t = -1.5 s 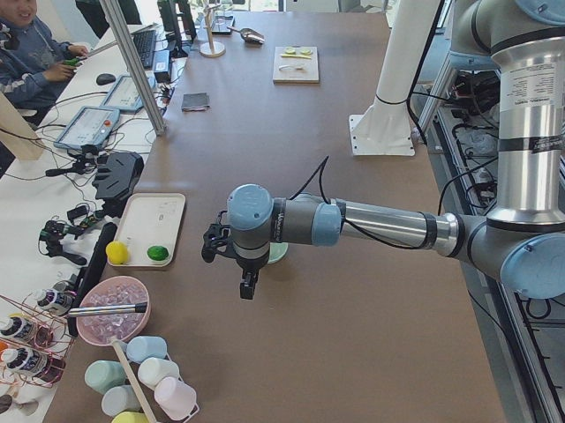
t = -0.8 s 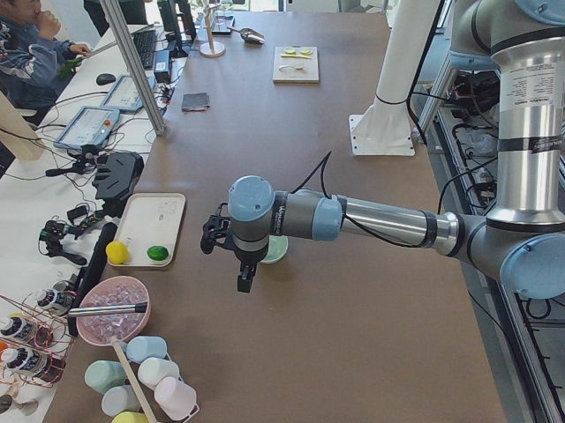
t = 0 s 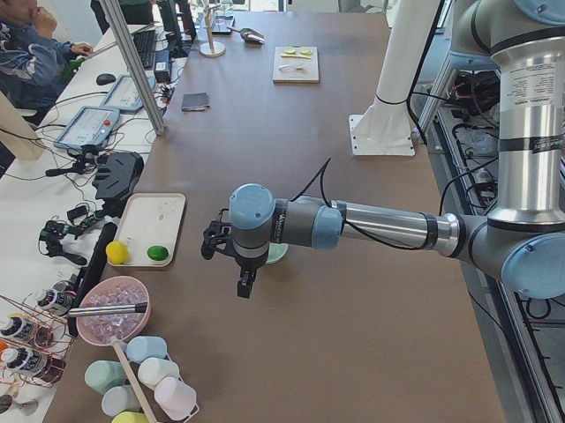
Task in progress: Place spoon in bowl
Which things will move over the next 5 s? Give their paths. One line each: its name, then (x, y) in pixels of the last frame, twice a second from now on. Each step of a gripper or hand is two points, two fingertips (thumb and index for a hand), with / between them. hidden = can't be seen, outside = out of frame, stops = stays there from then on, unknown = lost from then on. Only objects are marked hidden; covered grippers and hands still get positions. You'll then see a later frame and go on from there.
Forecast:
light green bowl: (271, 249) (271, 249) (271, 249) (271, 249) (271, 249) (271, 249) (271, 249) (270, 248) (269, 247) (262, 221) (262, 180)
hand on the left: (37, 11)/(41, 7) (50, 34)/(54, 33) (63, 57)/(67, 58) (72, 74)/(77, 77) (68, 68)/(73, 71) (63, 62)/(69, 65) (73, 72)/(78, 76) (75, 74)/(79, 78) (74, 75)/(79, 78) (74, 74)/(79, 78) (68, 67)/(73, 69)
hand on the right: (83, 51)/(91, 53) (88, 49)/(96, 50) (93, 47)/(101, 47) (97, 46)/(105, 45) (98, 46)/(106, 45) (99, 46)/(108, 46) (100, 46)/(108, 46) (99, 46)/(108, 46) (99, 46)/(108, 46) (96, 45)/(104, 45) (93, 45)/(101, 44)
robot's left gripper: (247, 291)/(255, 260) (248, 291)/(257, 260) (250, 291)/(259, 260) (252, 290)/(261, 259) (252, 279)/(257, 250) (255, 279)/(260, 255) (255, 269)/(260, 248) (254, 269)/(258, 252) (259, 268)/(264, 253) (259, 243)/(259, 242) (256, 186)/(256, 185)
robot's right gripper: (290, 6)/outside (290, 7)/(288, 1) (291, 8)/(289, 3) (291, 8)/(289, 4) (291, 12)/(288, 7) (288, 19)/(286, 14) (289, 22)/(287, 17) (289, 23)/(287, 18) (289, 24)/(287, 19) (287, 26)/(285, 22) (280, 37)/(278, 32)

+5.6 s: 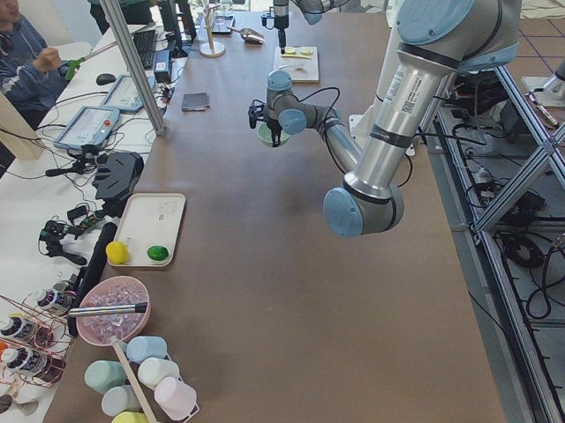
light green bowl: (273, 134) (283, 128) (293, 122) (294, 123) stops
white spoon: (293, 67) (293, 67) (293, 67) (293, 67) (291, 68) (291, 76) (291, 91) (292, 105) (291, 113) (289, 119) (288, 123)
hand on the left: (54, 51)/(58, 49) (59, 38)/(66, 34) (63, 24)/(71, 18) (22, 10)/(25, 5) (46, 44)/(49, 43) (66, 64)/(71, 66) (80, 67)/(86, 72) stops
robot's left gripper: (274, 147)/(274, 147) (289, 136)/(289, 136) (294, 135)/(294, 135) (295, 136)/(295, 135) (295, 137)/(294, 130) (282, 142)/(283, 125) (264, 172)/(270, 154) (255, 188)/(263, 170) (253, 190)/(261, 171) stops
robot's right gripper: (283, 55)/(281, 49) (286, 67)/(284, 60) (287, 70)/(285, 64) (287, 69)/(286, 67) (286, 70)/(285, 68) (274, 69)/(274, 68) (277, 88)/(277, 87) (286, 108)/(286, 106) (281, 113)/(282, 111) (279, 116)/(282, 110) (277, 99)/(281, 91)

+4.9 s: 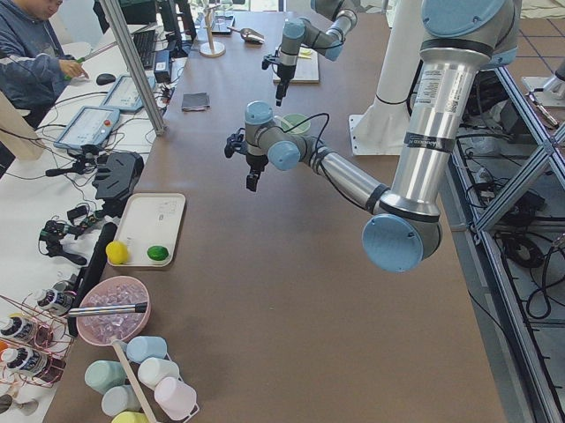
hand on the left: (81, 65)/(88, 76) (81, 69)/(88, 77) (81, 71)/(87, 78) (81, 71)/(87, 78) (81, 71)/(87, 78) (81, 72)/(86, 78) (73, 79)/(78, 85) (56, 96)/(60, 101) (54, 92)/(59, 96) (56, 81)/(61, 85) (56, 71)/(62, 75)
robot's left gripper: (253, 191)/(261, 173) (246, 209)/(257, 191) (239, 254)/(254, 232) (260, 307)/(276, 280) (268, 313)/(280, 283) (265, 306)/(272, 274) (269, 311)/(275, 279) (267, 307)/(274, 276) (264, 304)/(271, 272) stops
robot's right gripper: (277, 106)/(281, 98) (276, 72)/(278, 64) (278, 42)/(276, 34) (283, 23)/(279, 16) (286, 18)/(283, 11) stops

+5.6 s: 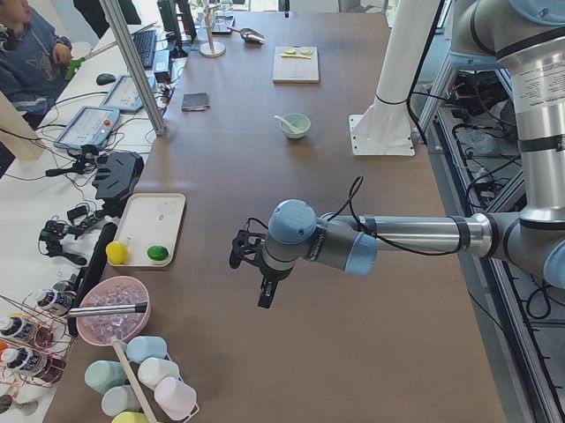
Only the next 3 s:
hand on the left: (56, 59)/(64, 63) (54, 52)/(61, 57) (52, 44)/(59, 51) (53, 49)/(60, 56) (56, 58)/(62, 64) (58, 67)/(64, 72) (70, 62)/(77, 67)
robot's left gripper: (263, 300)/(271, 270) (262, 301)/(271, 270) (267, 305)/(273, 273) (279, 306)/(283, 274) (288, 308)/(291, 277) (283, 302)/(287, 271) (273, 298)/(278, 267)

